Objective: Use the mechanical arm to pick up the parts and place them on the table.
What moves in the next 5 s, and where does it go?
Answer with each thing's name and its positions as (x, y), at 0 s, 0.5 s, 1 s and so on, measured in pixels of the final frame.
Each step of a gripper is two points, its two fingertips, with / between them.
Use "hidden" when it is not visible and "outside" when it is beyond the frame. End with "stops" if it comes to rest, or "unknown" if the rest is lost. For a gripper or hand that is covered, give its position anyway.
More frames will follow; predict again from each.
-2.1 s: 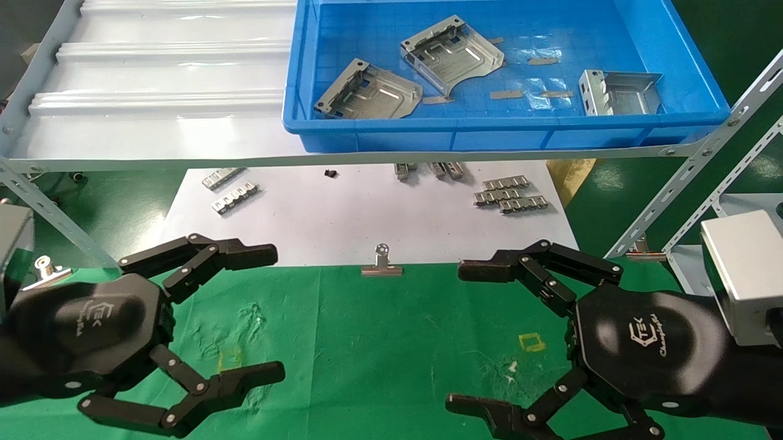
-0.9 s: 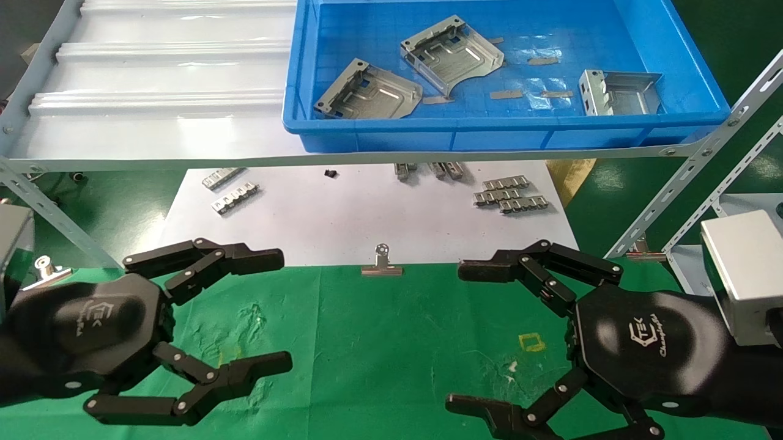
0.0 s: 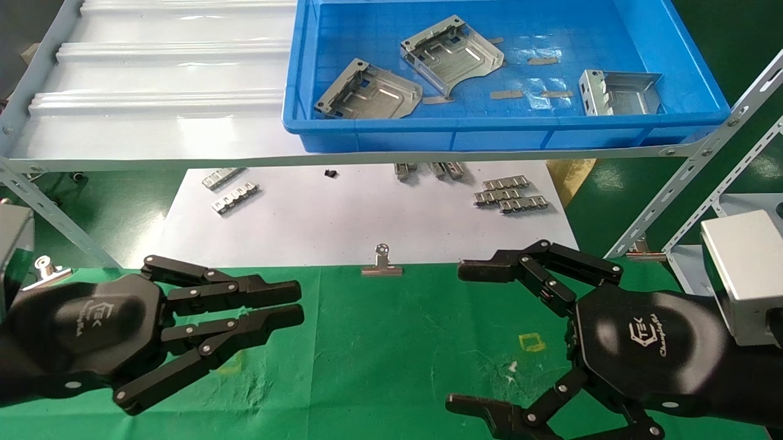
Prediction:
stamped metal bracket: (366, 94) (366, 94) (366, 94) (367, 93) (374, 84) (384, 73) (393, 64) (402, 54) (412, 55) (420, 57) (422, 59)
stamped metal bracket: (450, 55) (450, 55) (450, 55) (450, 54) (454, 52) (462, 48) (471, 42) (480, 35) (490, 38) (498, 39) (505, 37)
robot's left gripper: (304, 330)/(304, 299) (306, 317)/(306, 311) (306, 317)/(306, 311) (306, 317)/(306, 311) (306, 317)/(306, 311) (306, 317)/(306, 311) (306, 317)/(306, 311) (306, 317)/(306, 311) (306, 321)/(305, 308) (302, 341)/(301, 290) (290, 366)/(291, 272)
robot's right gripper: (458, 399)/(462, 293) (407, 165)/(436, 107) (391, 78)/(428, 45) (400, 86)/(433, 59) (409, 82)/(432, 65) (415, 71)/(424, 65) (422, 58)/(424, 56) (437, 53)/(439, 51) (461, 38)/(469, 34) (469, 47)/(491, 33) (475, 65)/(500, 47)

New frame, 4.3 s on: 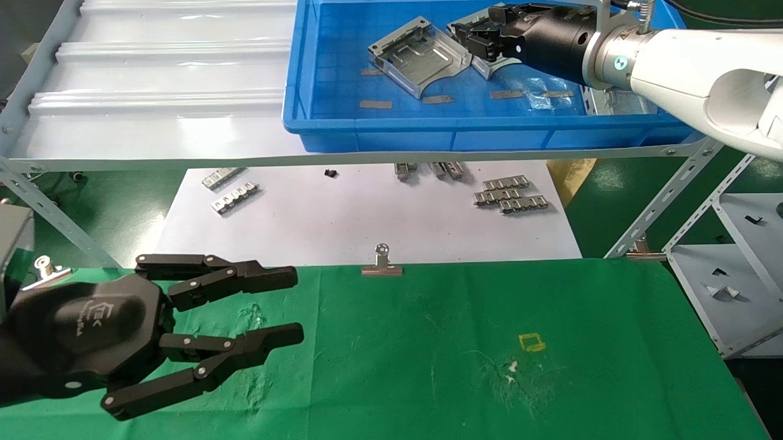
stamped metal bracket: (495, 40) (502, 38) (509, 35) (516, 33) (529, 27) (533, 18) (523, 4) (497, 68) (467, 151) (472, 247) (499, 352)
robot's left gripper: (304, 331)/(304, 299) (295, 357)/(296, 278) (284, 375)/(286, 267) stops
robot's right gripper: (466, 40)/(482, 31) (473, 58)/(500, 40) (482, 68)/(501, 55) (496, 57)/(502, 52) (502, 54)/(504, 53) (510, 48)/(512, 47) (499, 25)/(501, 24) (455, 34)/(456, 32) (480, 132)/(481, 128) (500, 320)/(499, 315) (522, 395)/(521, 392)

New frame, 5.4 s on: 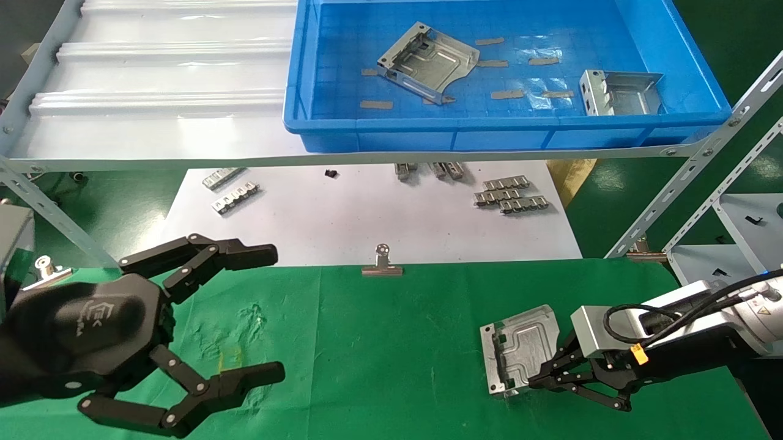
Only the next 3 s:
stamped metal bracket: (519, 350) (535, 341) (544, 357) stops
robot's right gripper: (541, 395)/(540, 392) (559, 391)/(558, 387) (570, 382)/(569, 377) (536, 324)/(535, 305) (527, 337)/(525, 292) (488, 356)/(489, 294) (462, 366)/(465, 294)

